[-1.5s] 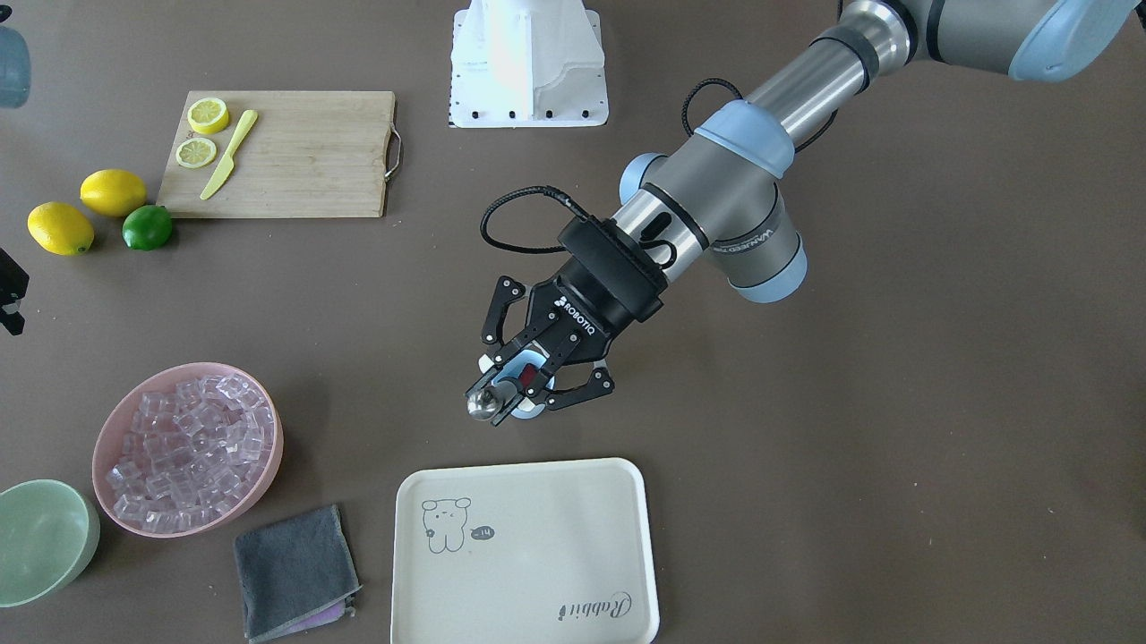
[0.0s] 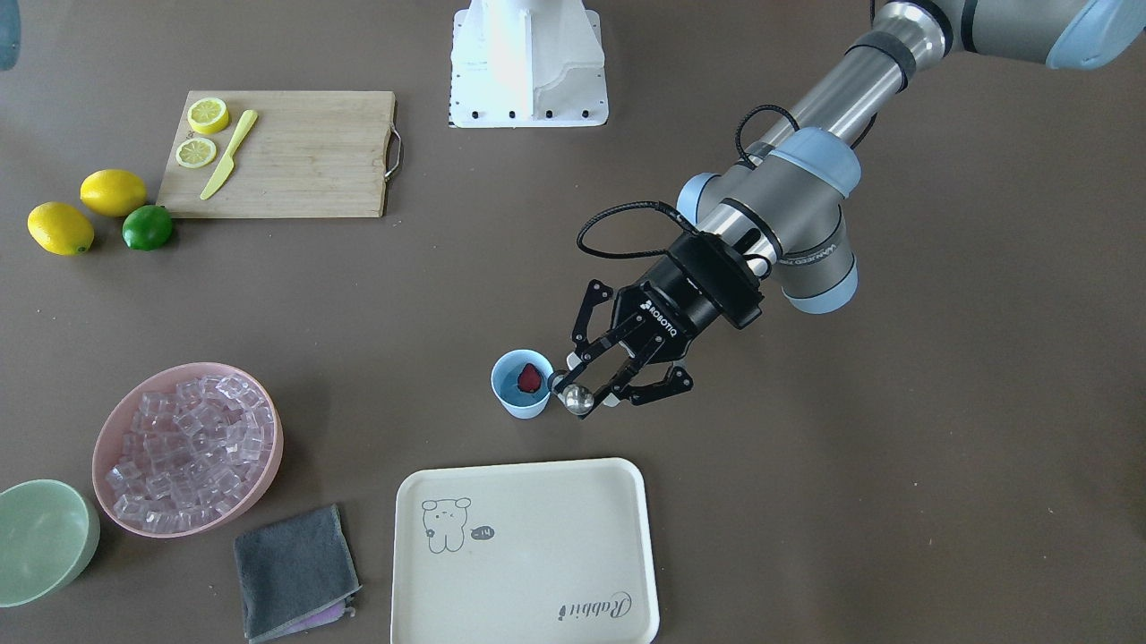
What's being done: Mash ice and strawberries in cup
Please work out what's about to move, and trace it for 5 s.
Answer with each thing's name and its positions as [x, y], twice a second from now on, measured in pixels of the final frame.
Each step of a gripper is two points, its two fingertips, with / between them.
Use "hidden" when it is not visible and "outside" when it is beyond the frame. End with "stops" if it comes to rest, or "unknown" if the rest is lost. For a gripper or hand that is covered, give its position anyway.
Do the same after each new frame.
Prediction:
steel muddler with black tip: [575, 395] [557, 389] [540, 383] [530, 385] [520, 386] stops
robot's left gripper: [578, 415]/[559, 395] [565, 408]/[546, 388] [542, 399]/[523, 379] [532, 401]/[513, 382] [524, 403]/[506, 384] [525, 405]/[507, 388] [511, 407]/[492, 389] [517, 409]/[497, 389] [528, 406]/[509, 388] stops

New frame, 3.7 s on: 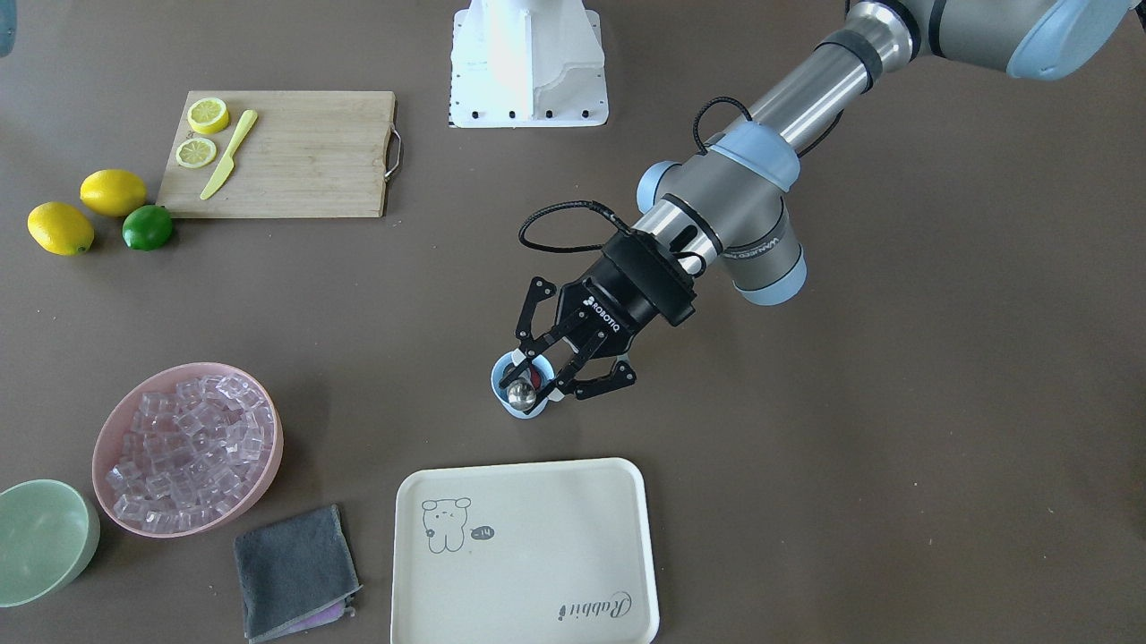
steel muddler with black tip: [519, 392] [519, 391] [518, 391] [518, 390] [532, 384] [729, 401] [895, 403] [1009, 387] [1118, 372] [1124, 359] [1128, 346]
robot's left gripper: [524, 409]/[505, 390] [532, 405]/[513, 386] [531, 401]/[513, 384] [523, 405]/[504, 388] [531, 397]/[510, 378] [721, 439]/[697, 420] [966, 453]/[943, 441] [1072, 445]/[1049, 438] outside/[1128, 408] outside/[1140, 392] outside/[1140, 380]
robot's right gripper: outside outside outside outside outside outside [11, 309]/outside [38, 308]/outside [38, 308]/outside [27, 317]/outside [29, 322]/outside

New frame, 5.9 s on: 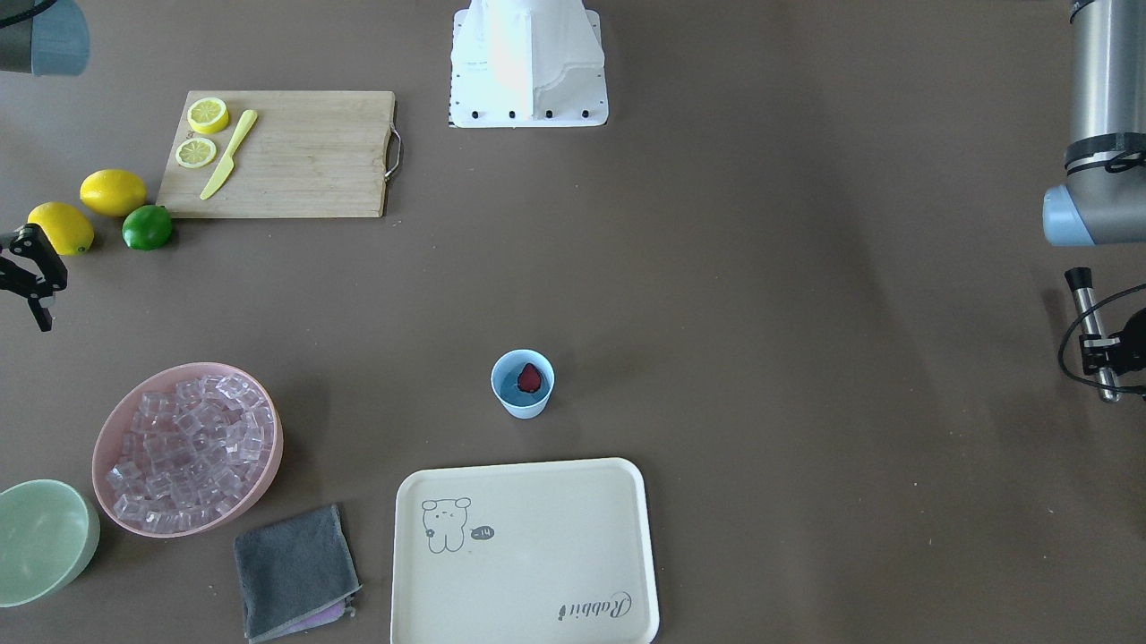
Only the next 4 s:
robot's left gripper: [1118, 370]/[1097, 369] [1111, 372]/[1088, 371] outside/[1081, 394] outside/[1105, 422] outside/[1108, 419] outside/[1111, 408] outside/[1114, 398] outside/[1113, 397] outside/[1112, 379]
robot's right gripper: [43, 331]/outside [52, 332]/outside [57, 335]/outside [52, 332]/outside outside outside outside outside outside

